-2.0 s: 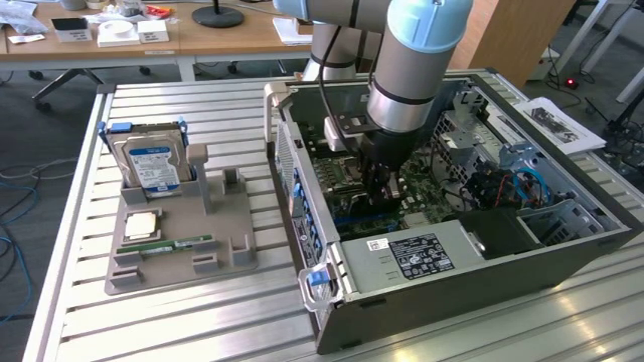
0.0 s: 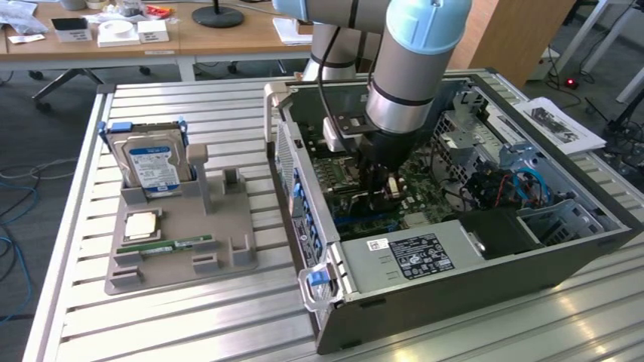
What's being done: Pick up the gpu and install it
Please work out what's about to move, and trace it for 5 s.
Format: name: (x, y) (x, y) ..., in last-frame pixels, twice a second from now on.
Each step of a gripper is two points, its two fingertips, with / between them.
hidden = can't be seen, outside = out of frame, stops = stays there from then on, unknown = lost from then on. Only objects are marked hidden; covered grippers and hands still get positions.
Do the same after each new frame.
gripper: (363, 197)/(369, 211) (363, 195)/(370, 213) (363, 193)/(371, 210) (365, 186)/(373, 203) (368, 179)/(375, 196) (370, 172)/(378, 190) (372, 164)/(380, 182) (374, 156)/(383, 174) stops

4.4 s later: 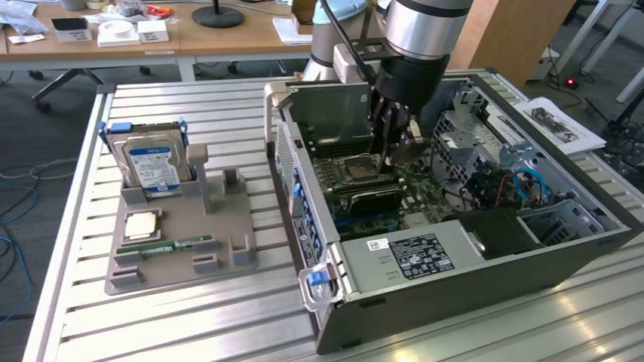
gripper: (375, 154)/(384, 172) (375, 154)/(384, 172) (375, 154)/(384, 171) (377, 159)/(381, 168) (379, 163)/(379, 163) (379, 163)/(379, 163) (379, 163)/(379, 163) (378, 163)/(378, 163) (375, 162)/(375, 162) stops

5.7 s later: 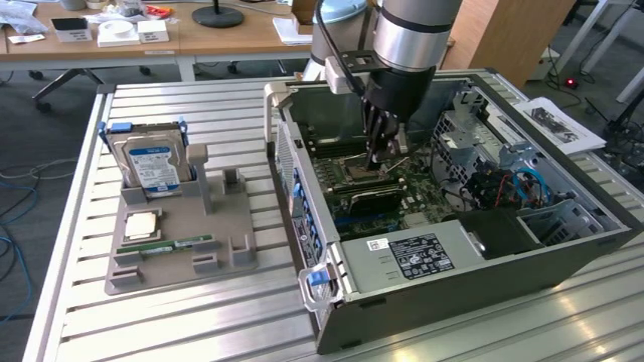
gripper: (372, 167)/(372, 168) (371, 171)/(371, 172) (369, 175)/(370, 176) (369, 178)/(369, 178) (367, 178)/(367, 178) (366, 181)/(366, 181) stops

